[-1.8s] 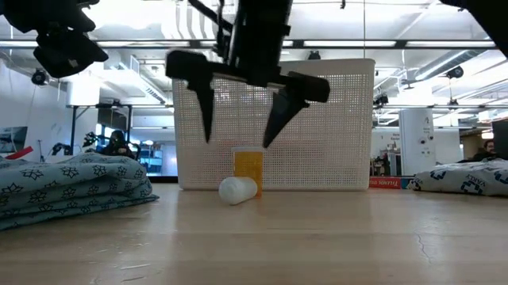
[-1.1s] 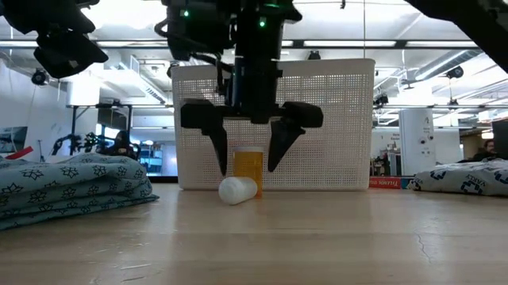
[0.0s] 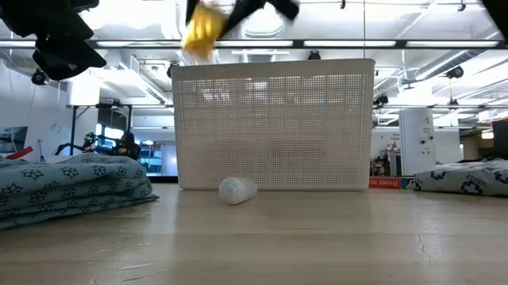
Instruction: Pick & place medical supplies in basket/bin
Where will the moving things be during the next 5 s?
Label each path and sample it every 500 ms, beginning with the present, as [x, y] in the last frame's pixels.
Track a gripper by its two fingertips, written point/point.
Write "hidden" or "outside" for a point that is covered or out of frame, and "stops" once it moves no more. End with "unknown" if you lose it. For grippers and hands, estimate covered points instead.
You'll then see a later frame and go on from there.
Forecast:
small white bottle: [238, 190] [238, 190] [238, 190] [238, 190] [238, 190] [238, 190] [243, 150] [248, 109] [252, 77] hidden hidden
robot's left gripper: [102, 59]/[92, 37] [108, 52]/[99, 27] [122, 91]/[122, 74] [200, 108]/[213, 100] [217, 151]/[233, 151] [234, 158]/[259, 151] [219, 195]/[246, 191] [203, 192]/[214, 193] [265, 32]/[272, 27] [274, 22]/[278, 19] [240, 84]/[251, 81]
robot's right gripper: [193, 37]/[217, 49] [251, 51]/[273, 57] [269, 55]/[296, 56] [310, 19]/[342, 30] outside outside outside outside outside [457, 42]/[482, 68] [444, 73]/[472, 84]

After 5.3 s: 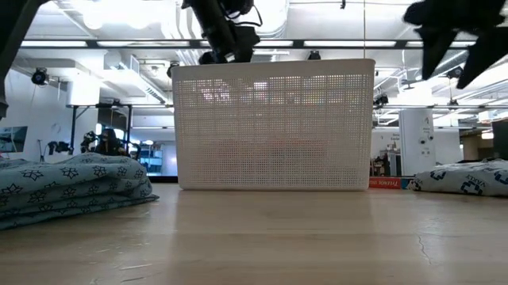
white mesh basket: [273, 125] [270, 126] [230, 126] [226, 126] [224, 126] [224, 126] [224, 126] [224, 126] [224, 126] [221, 125] [213, 124]
robot's left gripper: [234, 87]/[246, 84] [202, 38]/[212, 28] [178, 44]/[188, 32] [192, 34]/[202, 22] [208, 41]/[218, 30] [207, 40]/[217, 29] [206, 42]/[216, 30] [205, 43]/[215, 31] [205, 42]/[216, 30] [204, 40]/[214, 28] [202, 38]/[212, 25]
robot's right gripper: [419, 88]/[450, 96] [381, 121]/[413, 126] [345, 142]/[371, 145] [363, 152]/[391, 151] [372, 167]/[399, 165] [388, 168]/[390, 168] [400, 184]/[400, 184] [381, 169]/[382, 169] [347, 161]/[347, 161] [355, 176]/[355, 176] [361, 185]/[362, 185]

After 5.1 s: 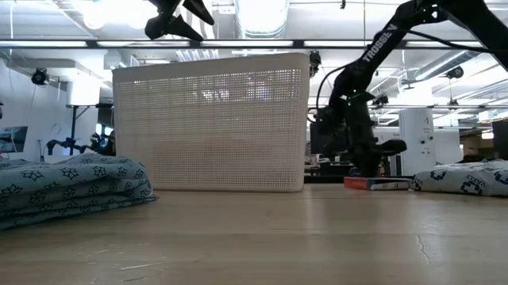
white mesh basket: [212, 124] [212, 124] [212, 124] [213, 124] [220, 126] [226, 127] [231, 127] stops
red Tylenol box: [377, 184] [379, 186] [379, 186] [379, 186] [379, 186] [379, 186] [378, 186] [375, 186] [371, 185] [375, 186] [476, 232]
folded white cloth with blue logos: [468, 177] [473, 179] [473, 179] [473, 179] [473, 179] [473, 179] [473, 179] [473, 179] [473, 179] [473, 179] [487, 174]
robot's left gripper: [202, 38]/[212, 25] [202, 38]/[212, 25] [212, 26]/[216, 7] [201, 1]/outside [203, 46]/[203, 46] [260, 90]/[260, 90] [262, 49]/[262, 49] [233, 39]/[233, 39] [211, 40]/[211, 40] [205, 40]/[205, 40] [211, 42]/[211, 42]
robot's right gripper: [364, 187]/[364, 187] [390, 151]/[390, 151] [382, 122]/[382, 122] [400, 139]/[400, 139] [390, 139]/[390, 139] [380, 141]/[380, 141] [369, 163]/[370, 163] [363, 181]/[363, 181] [361, 177]/[361, 178] [346, 195]/[346, 195] [373, 131]/[373, 131]

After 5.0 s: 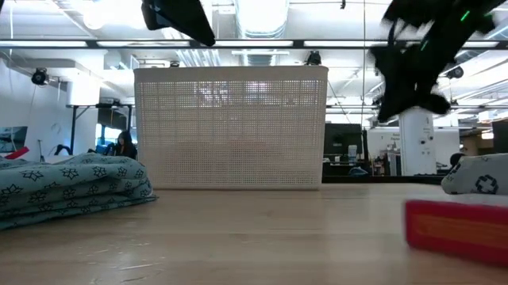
red Tylenol box: [476, 232] [484, 236] [492, 240] [469, 241] [418, 231] [341, 207] [341, 207] [337, 208] [311, 208] [279, 202] [279, 202]
robot's left gripper: [211, 42]/[211, 42] outside outside outside outside [156, 66]/[161, 42] [202, 109]/[215, 86] [259, 187]/[279, 170] [235, 214]/[253, 202] [237, 211]/[255, 199] [233, 208]/[251, 196]
robot's right gripper: [373, 131]/[373, 131] [465, 106]/[460, 115] outside outside [373, 214]/[401, 205] [315, 82]/[342, 102] [343, 145]/[376, 175] [347, 190]/[379, 218] [304, 167]/[332, 208] [284, 133]/[309, 172] [304, 150]/[324, 167]

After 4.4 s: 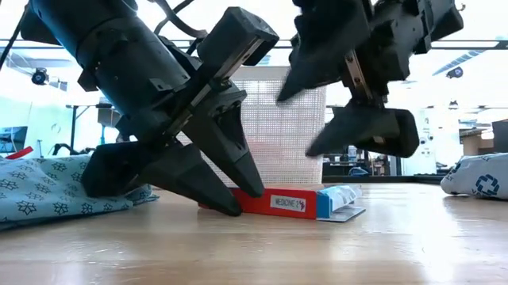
red Tylenol box: [279, 202] [279, 202] [279, 202] [276, 202] [267, 185] [260, 166] stops
robot's left gripper: [238, 212]/[256, 201] [234, 208]/[251, 197] [235, 206]/[253, 194] [238, 205]/[256, 193] [234, 207]/[251, 196] [234, 207]/[251, 197] [236, 206]/[252, 196] [234, 207]/[251, 197] [234, 207]/[250, 198] [220, 205]/[236, 196] [206, 188]/[221, 177]
robot's right gripper: [274, 118]/[299, 163] [294, 133]/[315, 155] [313, 189]/[333, 208] [295, 188]/[314, 215] [275, 136]/[293, 173] [260, 112]/[280, 152] [276, 131]/[296, 162] [266, 113]/[289, 149] [269, 108]/[291, 145] [256, 107]/[281, 137] [247, 136]/[274, 153]

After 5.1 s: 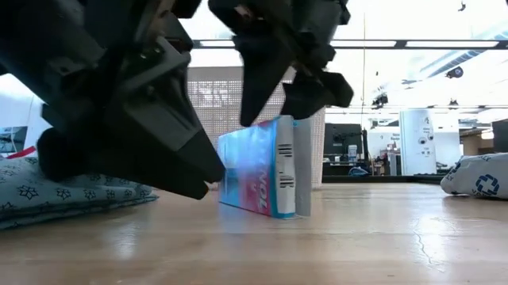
red Tylenol box: [264, 167] [261, 182] [259, 197] [256, 200] [230, 173] [225, 166] [226, 166] [226, 166] [229, 170] [232, 188] [233, 198]
robot's left gripper: [203, 187]/[217, 176] [194, 175]/[208, 163] [221, 166]/[236, 154] [226, 204]/[242, 196] [219, 217]/[234, 210] [223, 213]/[238, 207] [214, 209]/[228, 203] [216, 202]/[230, 196] [242, 172]/[257, 162] [243, 164]/[258, 155] [226, 172]/[240, 162]
robot's right gripper: [247, 139]/[274, 152] [229, 153]/[257, 162] [278, 173]/[295, 182] [282, 199]/[296, 218] [231, 112]/[246, 150] [240, 110]/[257, 144] [231, 118]/[250, 146] [229, 121]/[248, 146] [221, 136]/[242, 160] [237, 148]/[255, 167] [251, 160]/[265, 174]

